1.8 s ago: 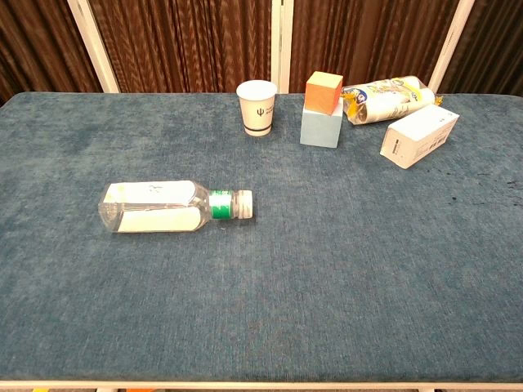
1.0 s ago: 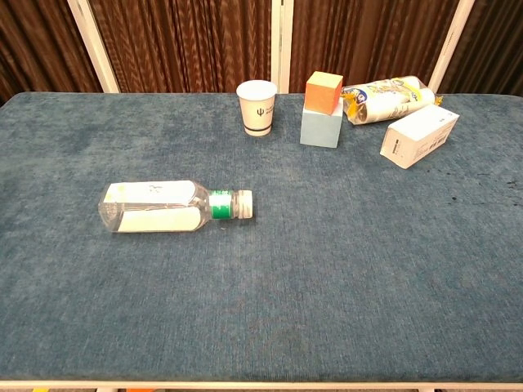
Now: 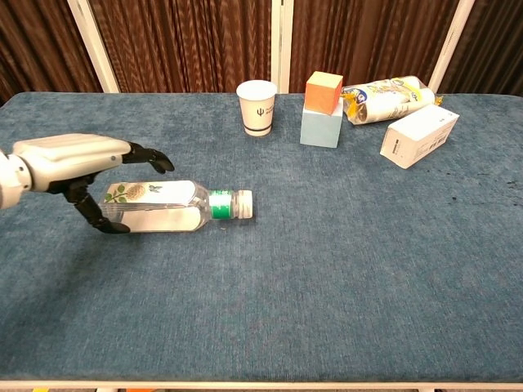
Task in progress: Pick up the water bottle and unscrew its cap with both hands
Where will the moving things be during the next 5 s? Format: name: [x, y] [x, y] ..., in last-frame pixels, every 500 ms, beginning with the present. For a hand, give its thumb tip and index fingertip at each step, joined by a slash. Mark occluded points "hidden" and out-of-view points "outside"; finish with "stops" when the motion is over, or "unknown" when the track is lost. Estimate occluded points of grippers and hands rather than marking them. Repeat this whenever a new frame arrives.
clear plastic water bottle: [168, 206] [168, 207] [172, 203] [194, 185] [211, 164] [220, 151] [223, 147] [223, 146] [222, 149] [221, 156] [220, 161]
white bottle cap: [246, 204] [248, 203] [253, 195] [284, 166] [301, 129] [311, 109] [315, 104] [313, 105] [307, 106] [301, 113] [299, 117]
left hand: [129, 229]/[173, 169] [141, 229]/[173, 176] [152, 226]/[176, 177] [165, 218]/[195, 155] [185, 198]/[207, 133] [196, 186]/[214, 119] [198, 182]/[217, 115] [198, 182]/[217, 114] [197, 186]/[217, 118] [196, 194]/[216, 125] [194, 198]/[214, 130]
right hand: outside outside outside outside [370, 112]/[337, 89] [362, 114]/[331, 91] [352, 118]/[320, 91] [345, 122]/[313, 91] [338, 124]/[305, 91] [331, 127]/[296, 95] [328, 123]/[294, 95]

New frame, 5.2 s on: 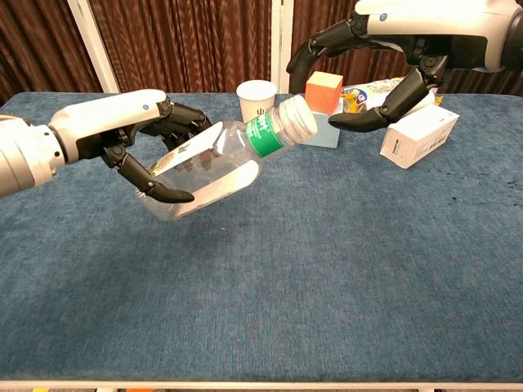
right hand: [328, 120]/[294, 93] [339, 127]/[303, 100] [333, 131]/[296, 104] [333, 124]/[297, 97] [342, 134]/[306, 105] [333, 128]/[295, 100] [342, 127]/[309, 100] [340, 131]/[303, 103] [333, 120]/[296, 94] [346, 133]/[311, 106] [337, 126]/[300, 100]

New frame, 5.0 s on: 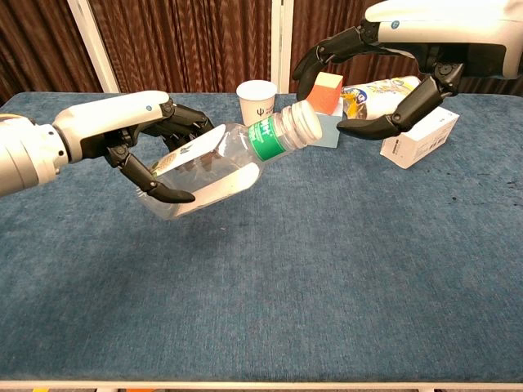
clear plastic water bottle: [221, 163] [219, 160] [219, 160] [220, 161] [220, 160] [219, 160] [222, 147] [224, 141] [225, 143] [223, 141] [216, 145]
white bottle cap: [306, 121] [304, 117] [305, 118] [306, 118] [307, 118] [304, 118] [305, 94] [306, 85] [308, 87] [307, 86] [314, 72]
left hand: [195, 198]/[215, 131] [193, 196]/[212, 129] [193, 195]/[213, 128] [194, 198]/[213, 130] [193, 196]/[213, 129] [193, 195]/[213, 128] [196, 186]/[213, 118] [198, 181]/[214, 113] [199, 183]/[215, 114] [197, 182]/[212, 113] [190, 184]/[206, 114]
right hand: [337, 126]/[300, 100] [339, 119]/[302, 92] [343, 127]/[308, 100] [336, 122]/[297, 96] [343, 124]/[306, 98] [343, 122]/[306, 96] [339, 103]/[299, 70] [328, 106]/[287, 61] [322, 108]/[282, 66] [319, 105]/[291, 71] [323, 90]/[297, 54]

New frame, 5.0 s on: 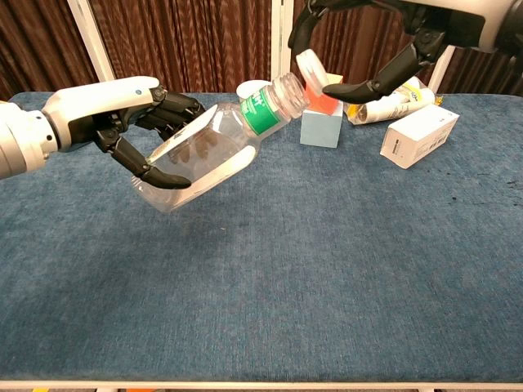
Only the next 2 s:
clear plastic water bottle: [216, 145] [188, 170] [170, 200] stops
white bottle cap: [314, 72] [354, 96] [371, 154] [346, 210] [330, 233]
left hand: [190, 184]/[206, 114] [160, 196]/[188, 135] [132, 212]/[172, 159] [38, 134]/[66, 66] outside
right hand: [323, 90]/[297, 54] [364, 112]/[340, 80] [382, 165]/[358, 143] [355, 220]/[335, 200] [387, 188]/[358, 136]

